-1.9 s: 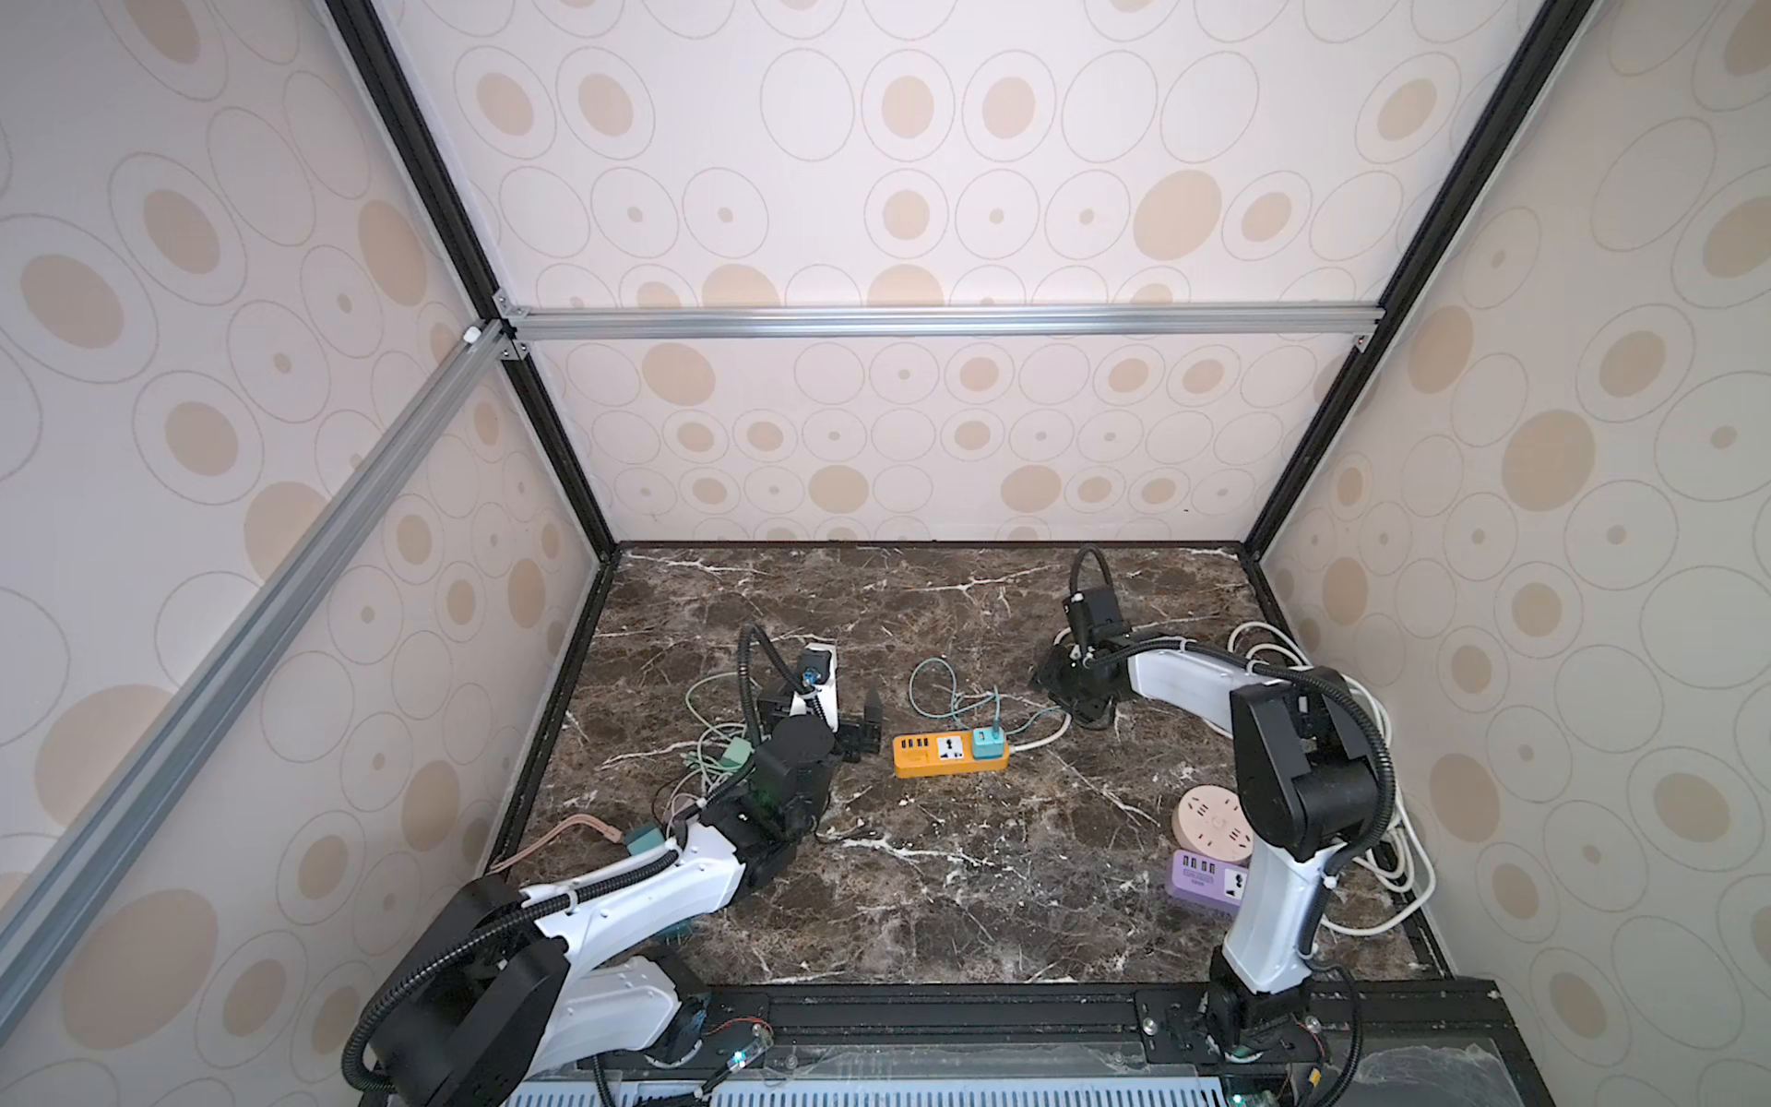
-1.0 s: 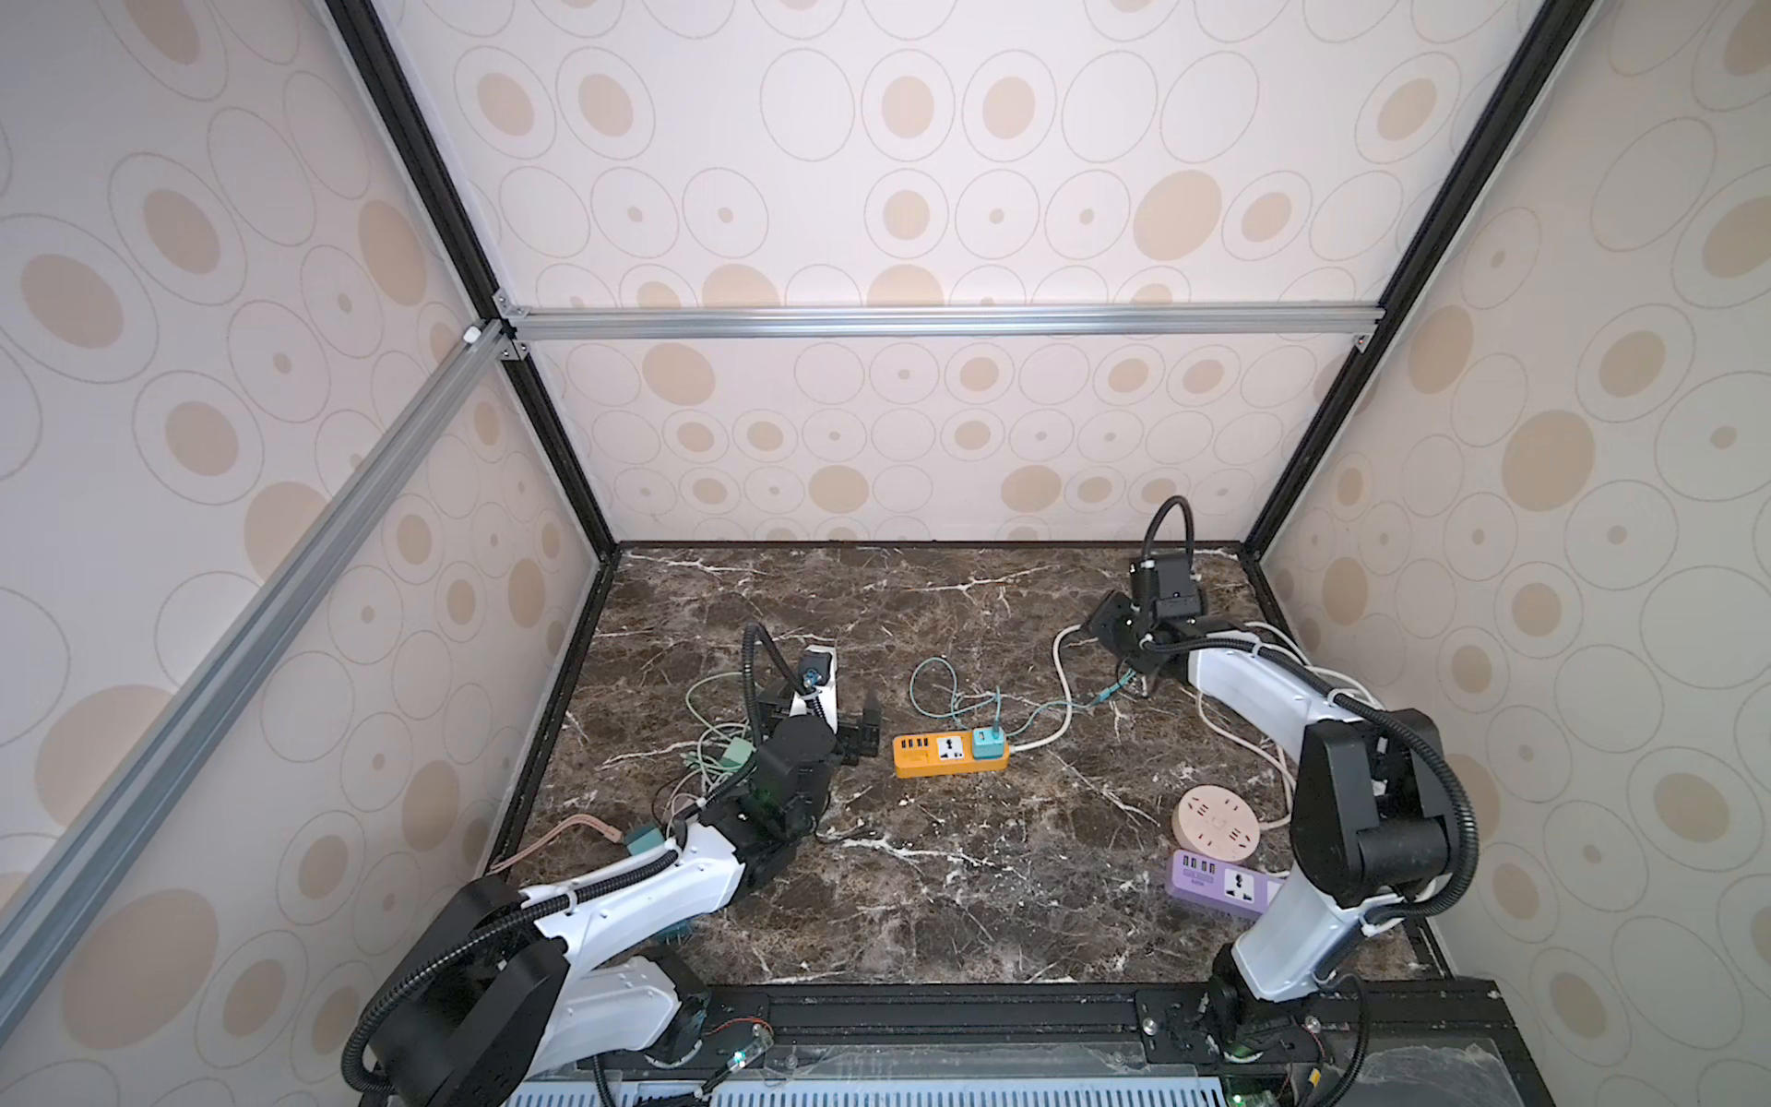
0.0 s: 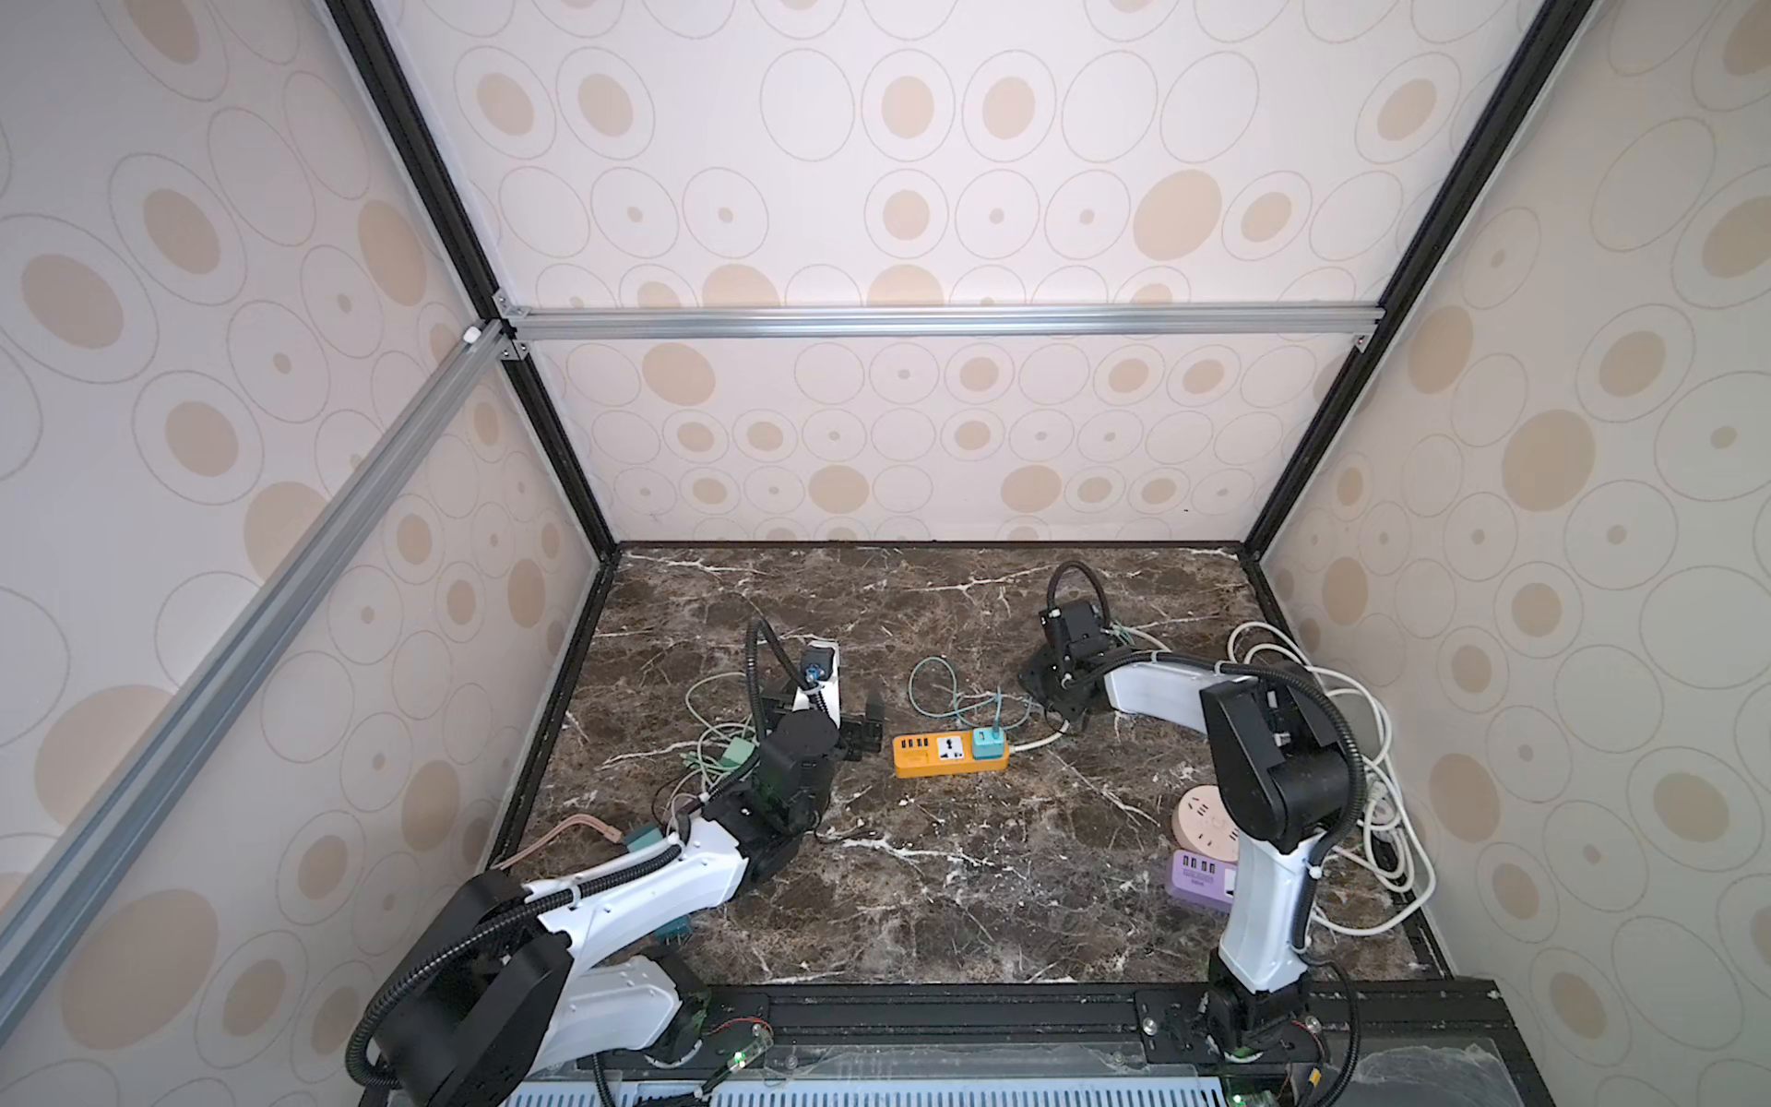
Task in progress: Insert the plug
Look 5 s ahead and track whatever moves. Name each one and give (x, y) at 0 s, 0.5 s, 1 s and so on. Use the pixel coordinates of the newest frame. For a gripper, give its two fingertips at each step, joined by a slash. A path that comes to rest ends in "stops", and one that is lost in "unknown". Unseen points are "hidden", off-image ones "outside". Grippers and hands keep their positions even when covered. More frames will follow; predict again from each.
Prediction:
teal cable: (991, 697) (1047, 675) (1103, 652) (1110, 652) stops
robot's left gripper: (799, 672)/(872, 681) (794, 671)/(868, 679) (794, 674)/(868, 681) (793, 677)/(866, 685) (780, 677)/(855, 678) (766, 686)/(838, 678) (738, 741)/(807, 721) (712, 722)/(773, 709) (732, 736)/(771, 734) (727, 740)/(766, 736) (730, 754)/(762, 750)
robot's right gripper: (1032, 684)/(1037, 688) (1117, 589)/(1119, 591) (1236, 545)/(1238, 547) (1195, 586)/(1228, 609) (1173, 600)/(1226, 638) (1077, 614)/(1133, 632) (1056, 614)/(1113, 622) stops

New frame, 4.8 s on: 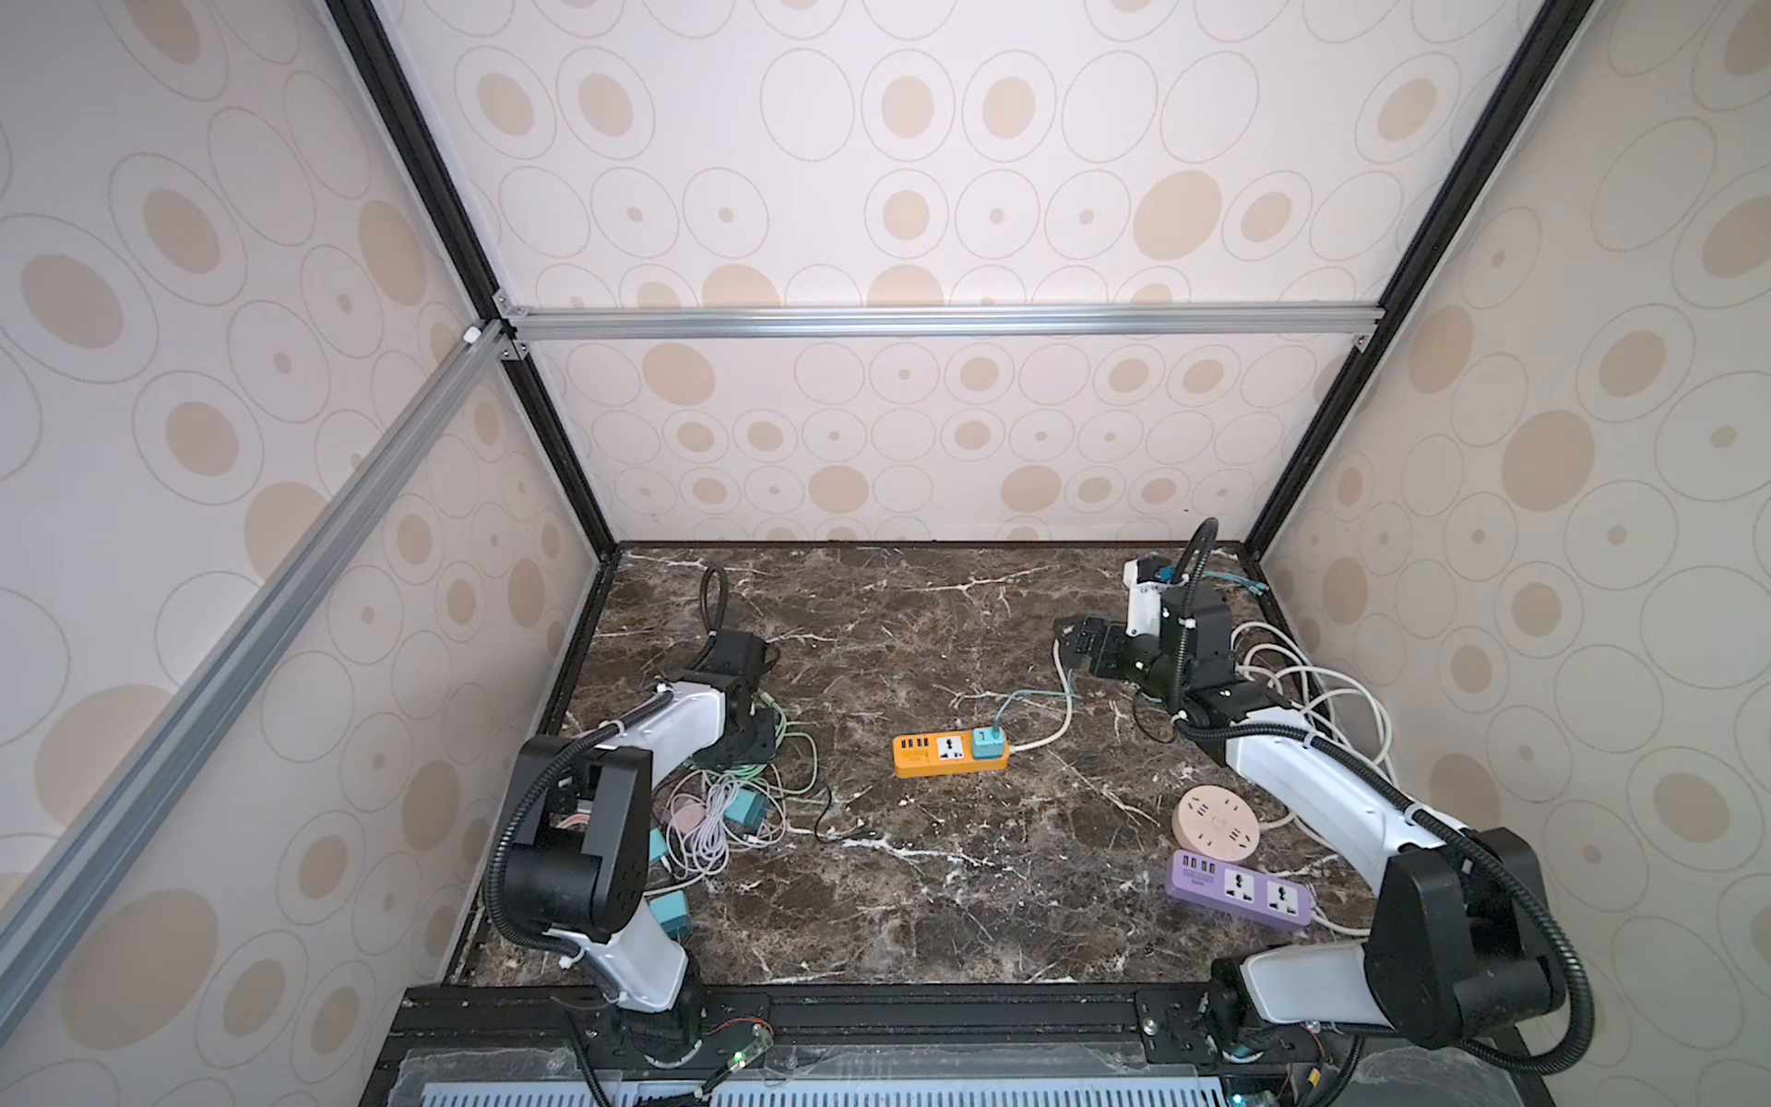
light green plug: hidden hidden (794, 700) (800, 691) (812, 673) (824, 655) (826, 647) (855, 654) (894, 660) (917, 663) (928, 683)
light green cable: (764, 764) (768, 760) (773, 757) (776, 750) (778, 740) (780, 730) (780, 728) (785, 734) (795, 732) stops
robot's left gripper: (726, 754)/(764, 751) (732, 747)/(760, 744) (747, 698)/(776, 690) (725, 685)/(754, 673) (795, 649)/(815, 631) (806, 645)/(822, 625) (807, 646)/(823, 626) (832, 655)/(848, 636) (874, 642)/(914, 616) (827, 610)/(884, 623) (846, 625)/(891, 687)
robot's right gripper: (1057, 624)/(1116, 631) (1053, 628)/(1110, 635) (1039, 633)/(1094, 638) (1020, 642)/(1076, 636) (930, 698)/(971, 664) (846, 683)/(869, 650) (820, 666)/(830, 646) (845, 673)/(853, 659) (899, 681)/(907, 665) (925, 674)/(932, 658) (937, 702)/(941, 685)

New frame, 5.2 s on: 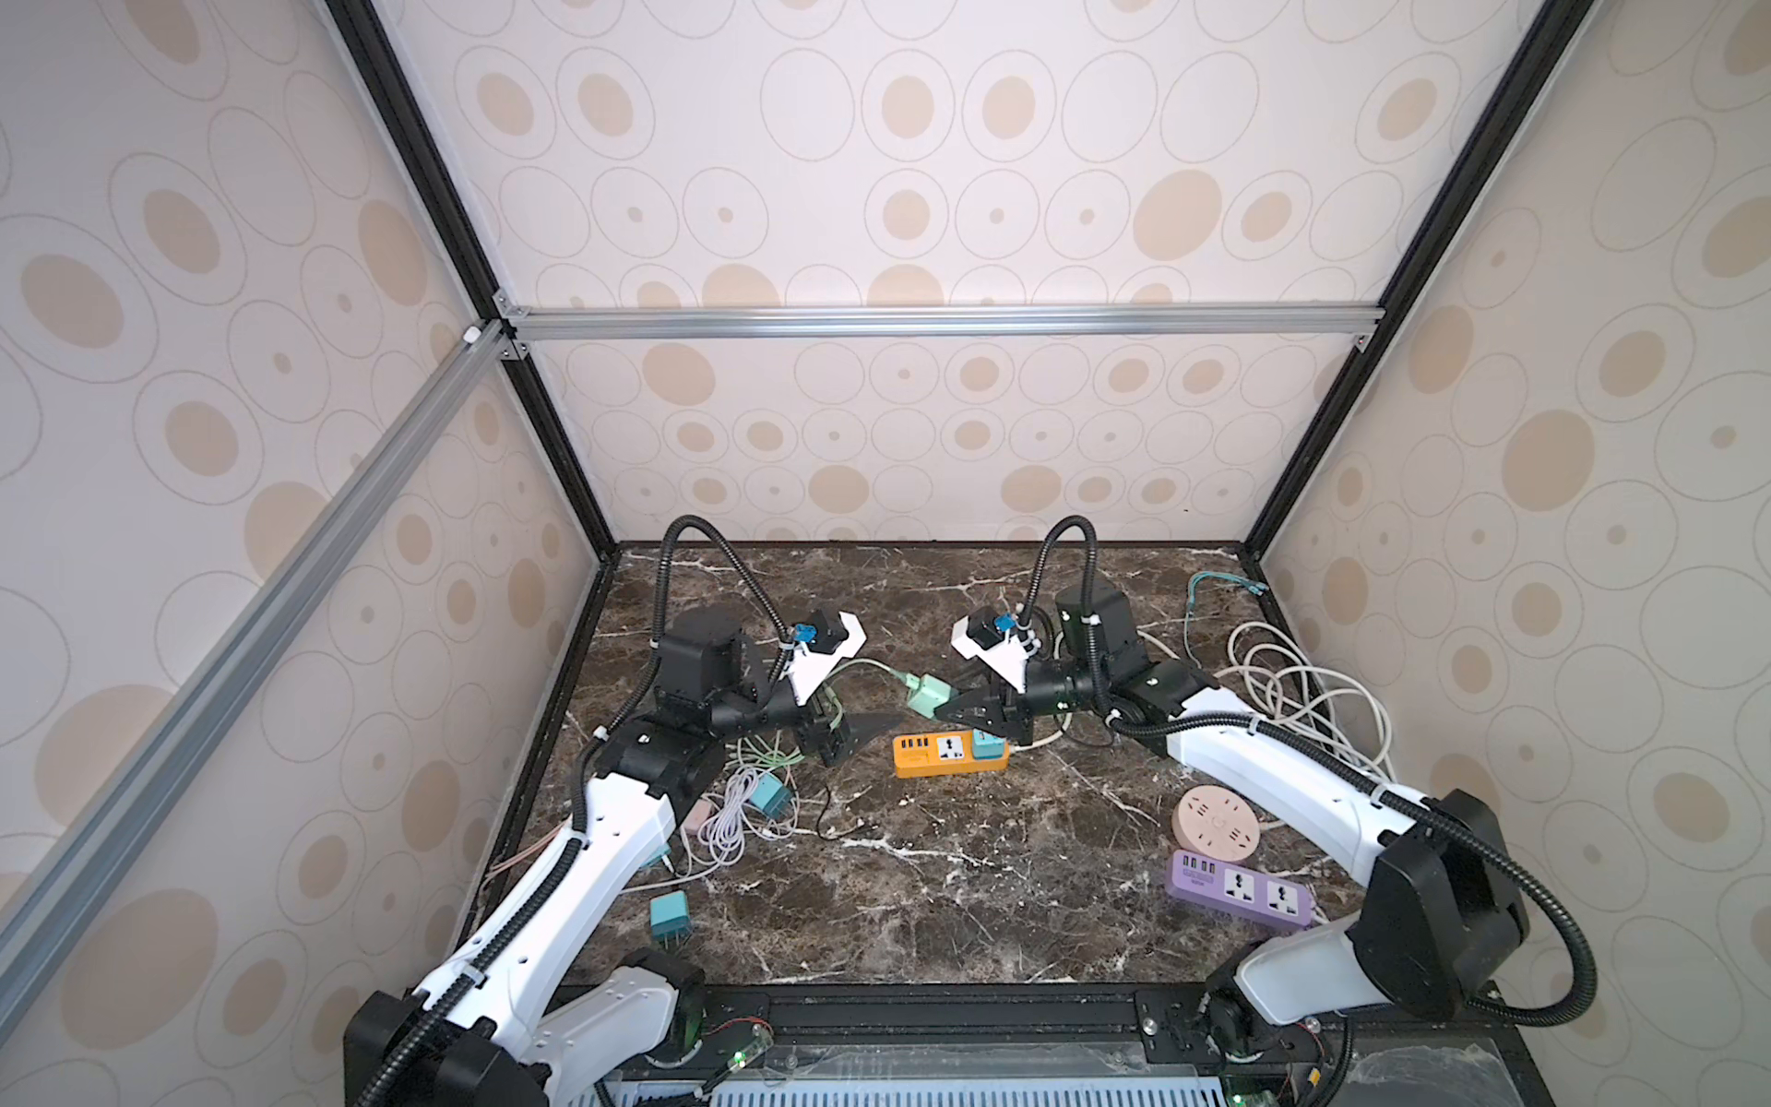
light green plug: (927, 695) (921, 711) (915, 709) (911, 702) (856, 572) (800, 456) (766, 446) (721, 461) (704, 471) (705, 473) (741, 473)
light green cable: (800, 731) (789, 742) (788, 742) (784, 742) (790, 723) (781, 705) (774, 703) (773, 692) (791, 660) (831, 626) (883, 608)
robot's left gripper: (867, 647)/(899, 716) (900, 685)/(910, 733) (911, 699)/(914, 734) (910, 702)/(912, 719) (841, 547)/(857, 558) (791, 452)/(810, 455) (750, 448)/(771, 448) (713, 472)/(735, 470) (697, 476)/(720, 474) (692, 475)/(716, 473) (733, 467)/(755, 468)
robot's right gripper: (937, 711)/(940, 693) (934, 727)/(933, 706) (922, 731)/(919, 709) (917, 730)/(913, 700) (883, 709)/(908, 647) (787, 747)/(817, 691) (748, 732)/(759, 719) (750, 661)/(752, 660) (789, 524)/(791, 522) (892, 463)/(894, 461) (1008, 384)/(1011, 382)

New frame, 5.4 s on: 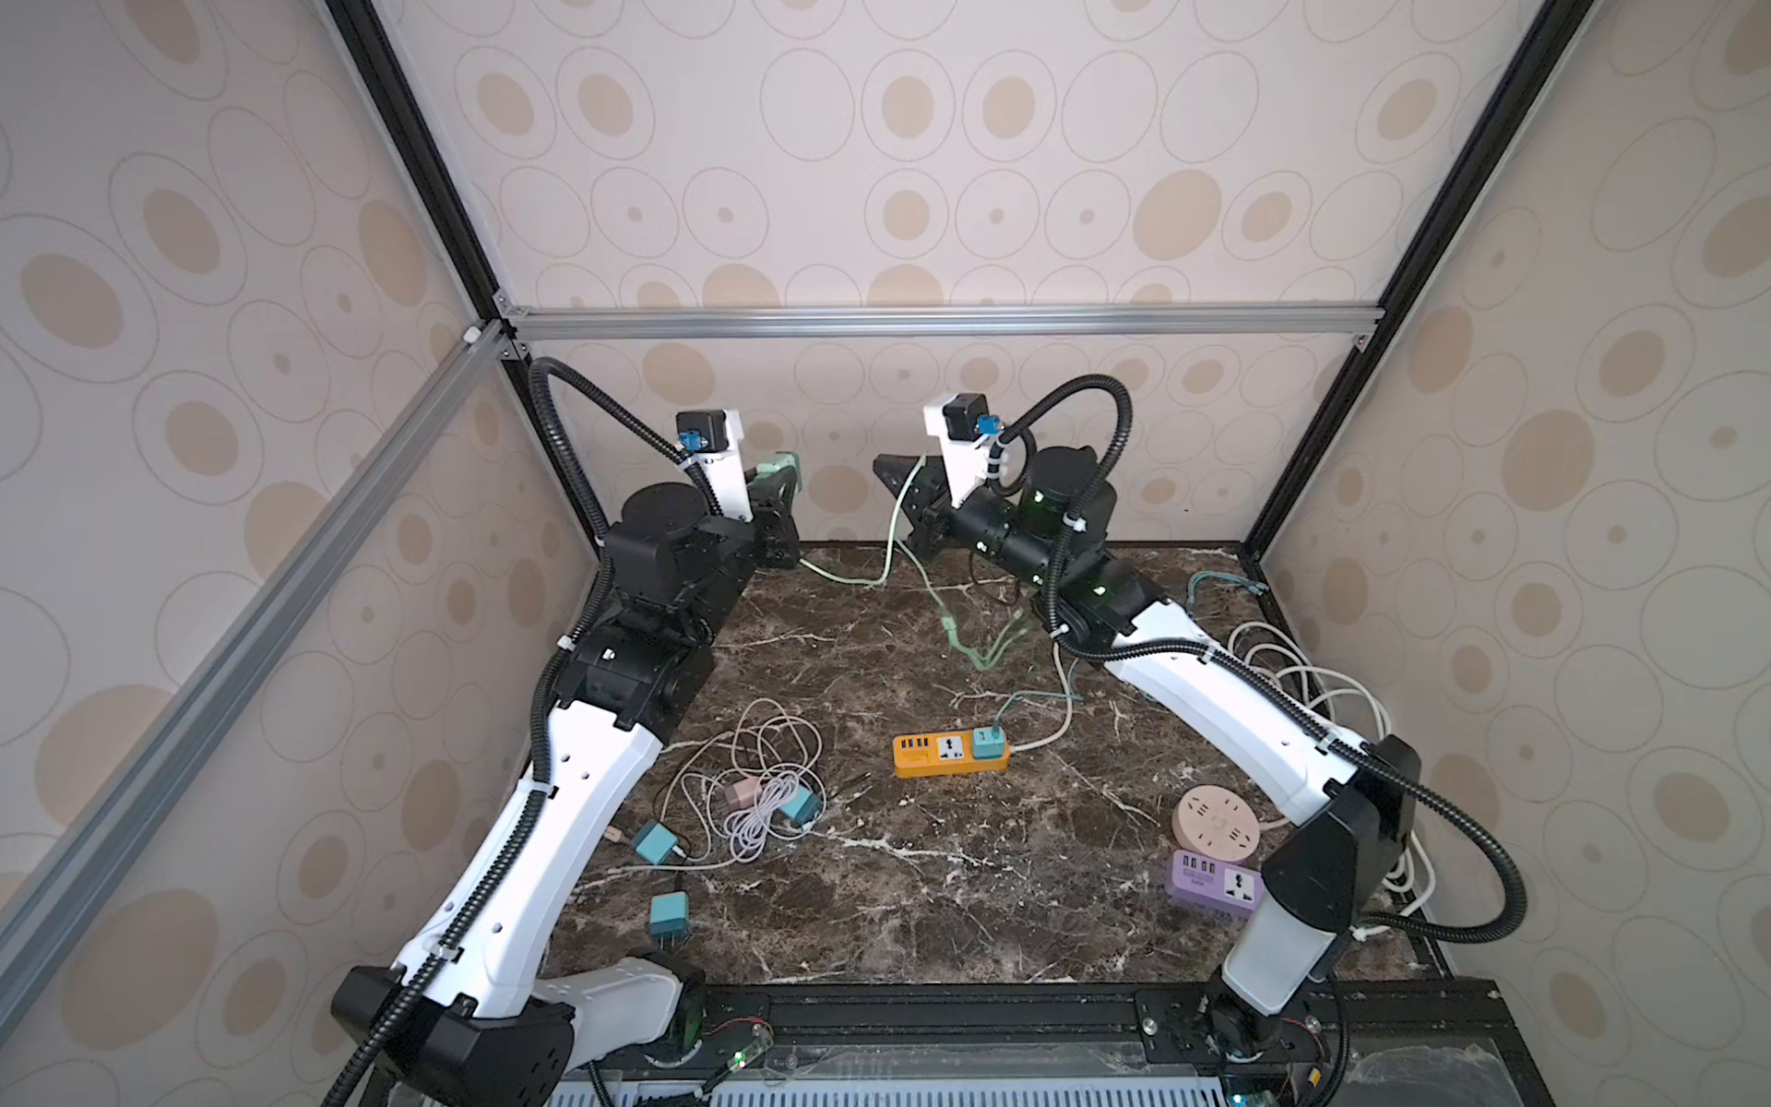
light green plug: (772, 473) (692, 376) (724, 451) (774, 518) (864, 629) (928, 716) hidden hidden hidden hidden hidden
light green cable: (927, 592) (812, 539) (835, 596) (853, 625) (858, 628) (865, 628) stops
robot's left gripper: (767, 471)/(787, 472) (687, 374)/(709, 370) (703, 435)/(721, 432) (759, 513)/(776, 514) (886, 622)/(898, 633) (941, 710)/(946, 725) (963, 739)/(965, 756) stops
robot's right gripper: (876, 462)/(878, 461) (835, 365)/(838, 363) (827, 571)/(851, 554) (931, 613)/(984, 577) (1003, 656)/(1066, 628) (1036, 670)/(1104, 649) (1049, 690)/(1118, 674) (1062, 685)/(1134, 674) stops

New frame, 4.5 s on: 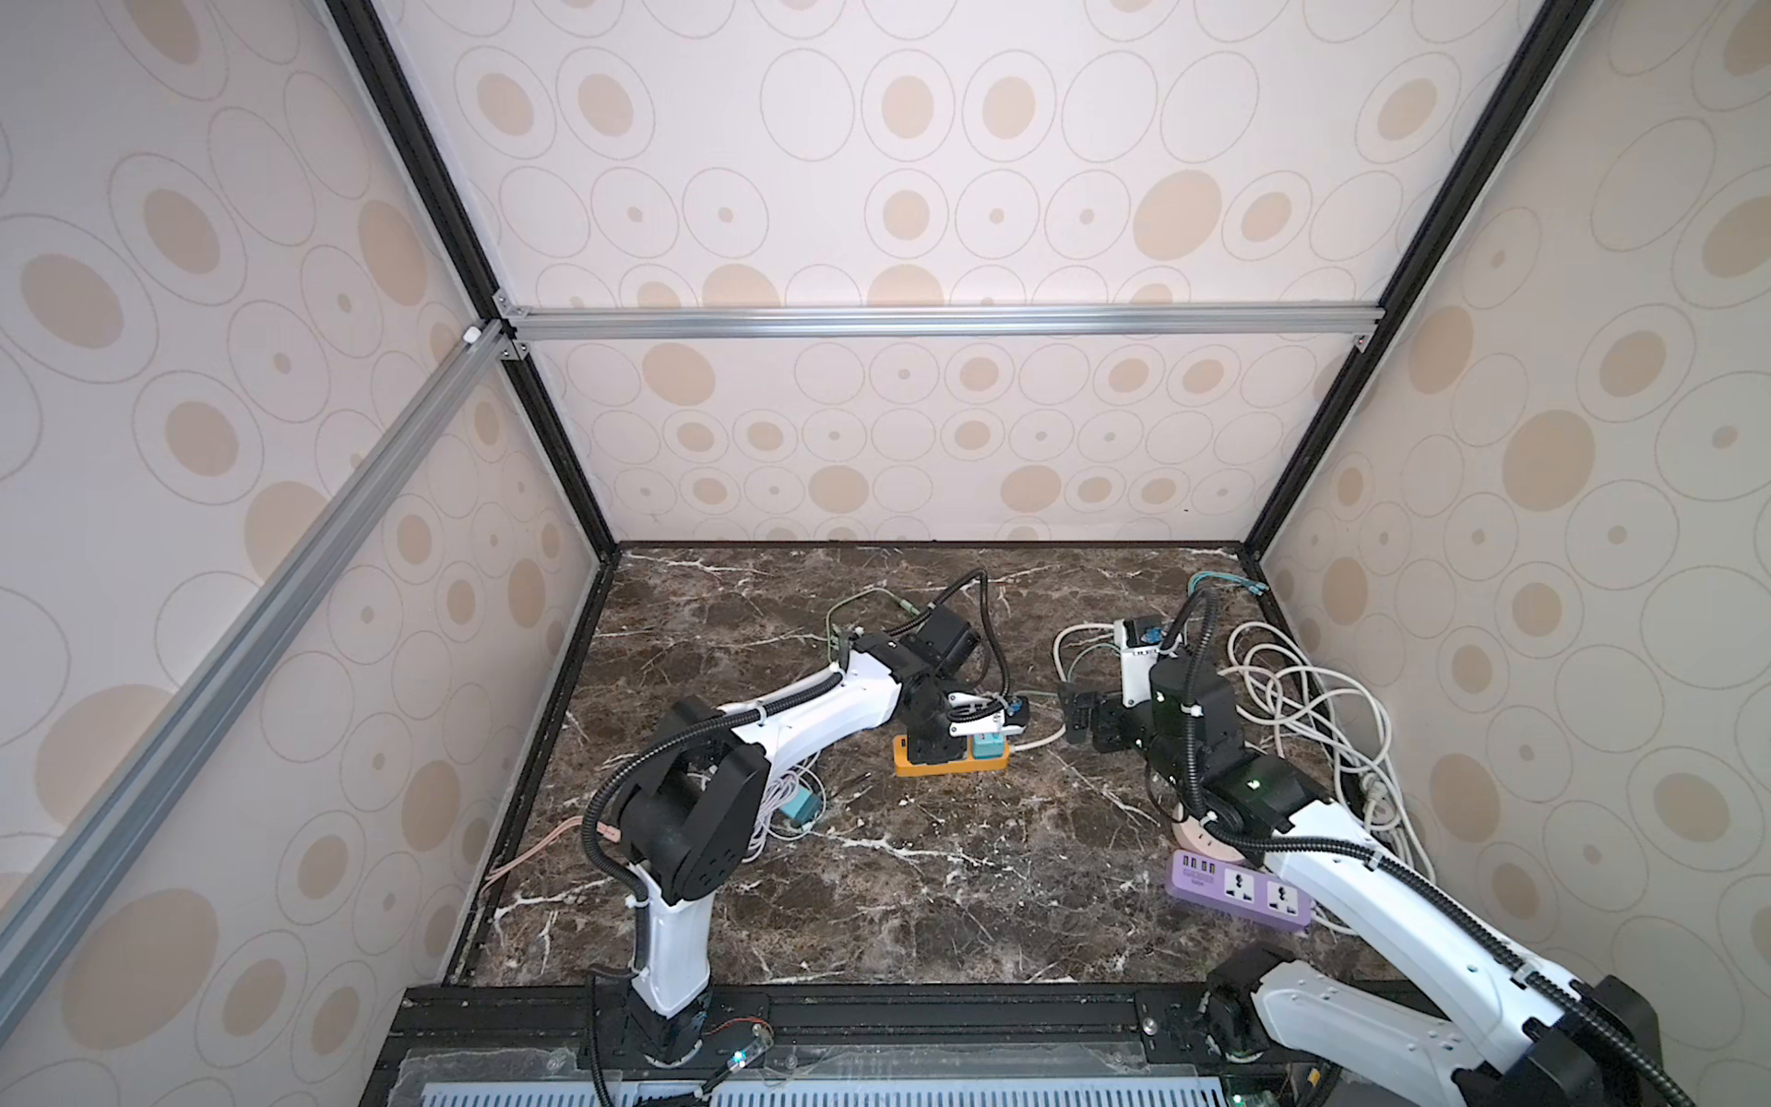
light green plug: hidden hidden hidden (963, 733) (963, 733) (963, 733) (963, 733) (962, 727) (957, 695) (955, 661) (955, 645)
orange power strip: (949, 753) (949, 750) (955, 747) (963, 742) (963, 742) (963, 742) (963, 742) (962, 736) (957, 705) (955, 673) (955, 656)
robot's left gripper: (957, 737)/(958, 753) (957, 739)/(957, 755) (960, 747)/(961, 762) (967, 740)/(969, 755) (947, 699)/(963, 759) (909, 641)/(961, 687) (856, 715)/(912, 717) (898, 769)/(930, 754) (910, 741)/(929, 729) (911, 681)/(931, 671) (910, 674)/(933, 665)
robot's right gripper: (1063, 686)/(1135, 676) (1063, 686)/(1135, 677) (1064, 687)/(1136, 679) (1063, 686)/(1135, 677) (1061, 695)/(1132, 693) (1047, 725)/(1111, 737) (1030, 743)/(1075, 767) (1024, 740)/(1053, 765) (1013, 719)/(1028, 732) (1004, 657)/(1016, 668) (1006, 652)/(1024, 666)

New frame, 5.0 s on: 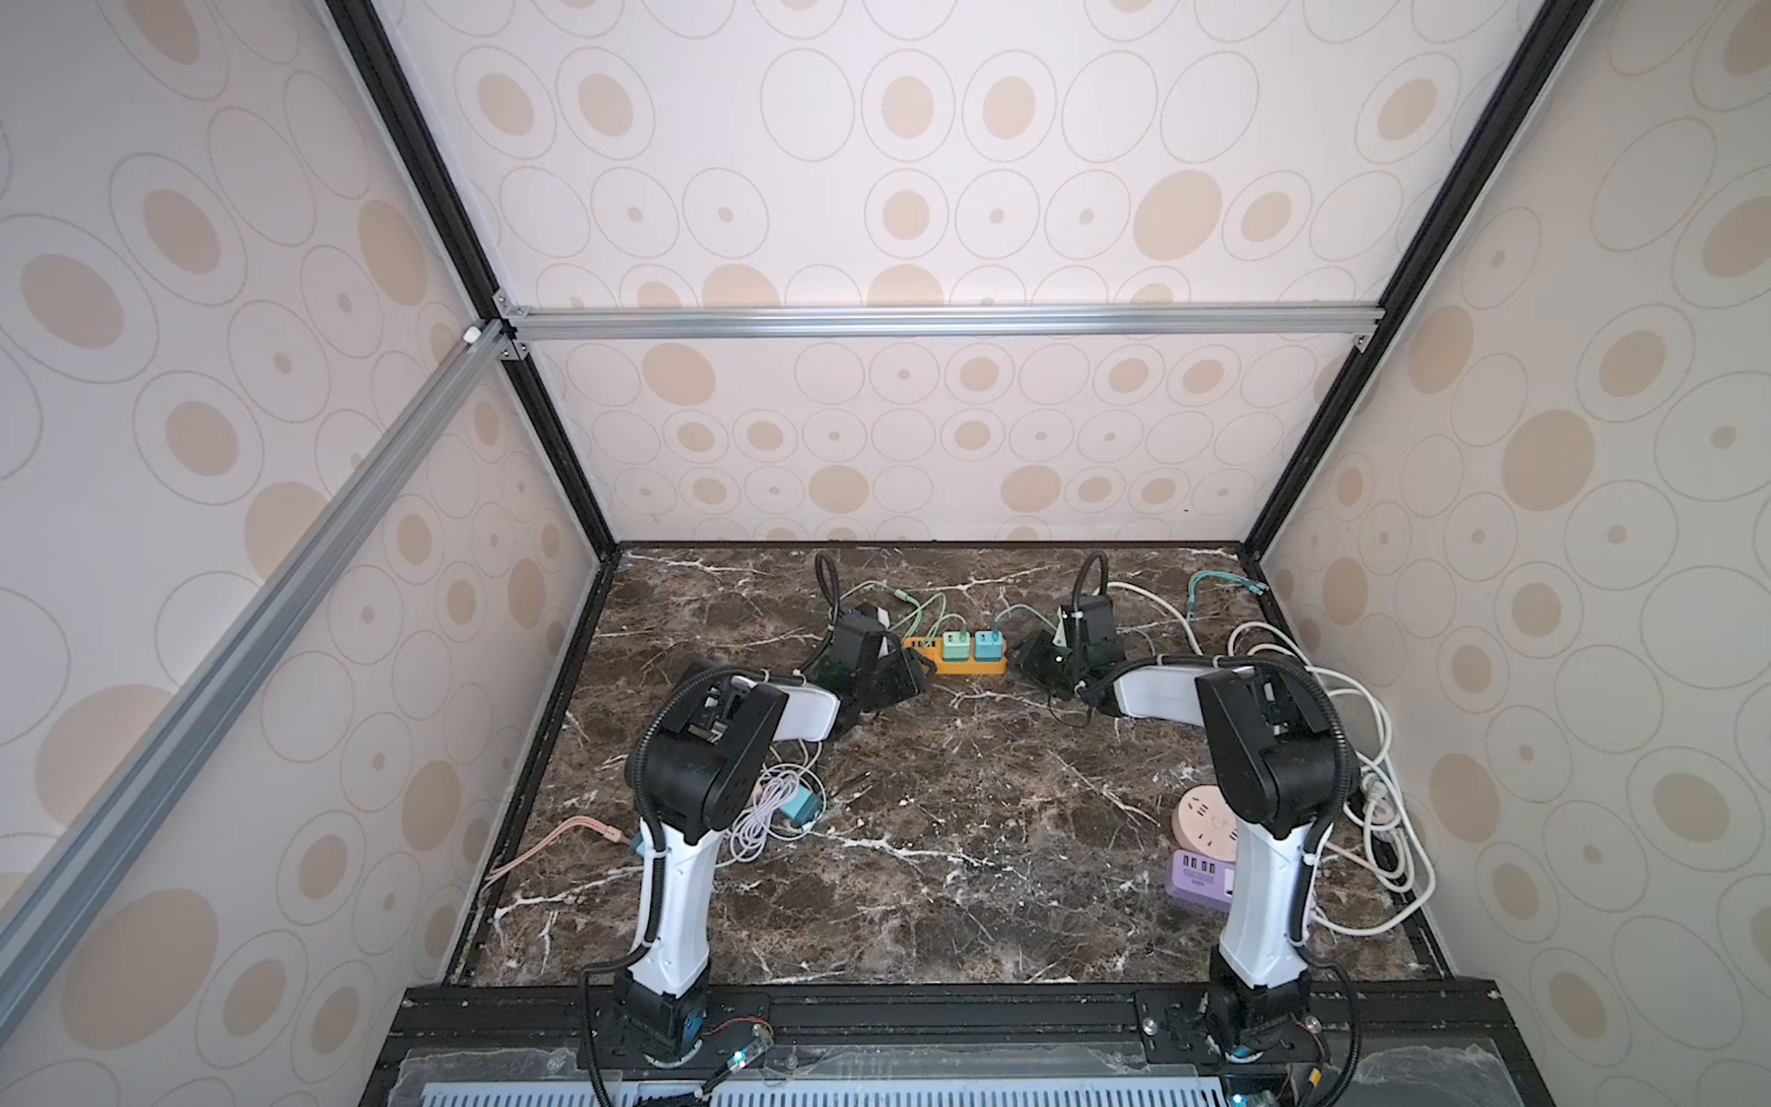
round pink socket: (1215, 825) (1215, 825) (1215, 825) (1215, 825) (1215, 825) (1185, 819) (1132, 816) (1070, 811) (1035, 794) (1018, 771) (1000, 748)
robot's left gripper: (910, 674)/(933, 665) (889, 682)/(922, 669) (839, 668)/(892, 650) (790, 672)/(847, 652) (770, 668)/(833, 647) (767, 678)/(830, 657) (772, 682)/(835, 662) (772, 688)/(836, 668) (818, 691)/(885, 689) (831, 698)/(898, 699) (807, 698)/(877, 694)
robot's right gripper: (1006, 652)/(1024, 666) (1032, 684)/(1066, 701) (1130, 721)/(1199, 748) (1256, 766)/(1311, 830) (1235, 792)/(1278, 854) (1212, 785)/(1243, 830) (1141, 776)/(1171, 819) (1083, 777)/(1114, 827) (1009, 744)/(1029, 797) (976, 726)/(992, 780) (992, 720)/(1029, 778)

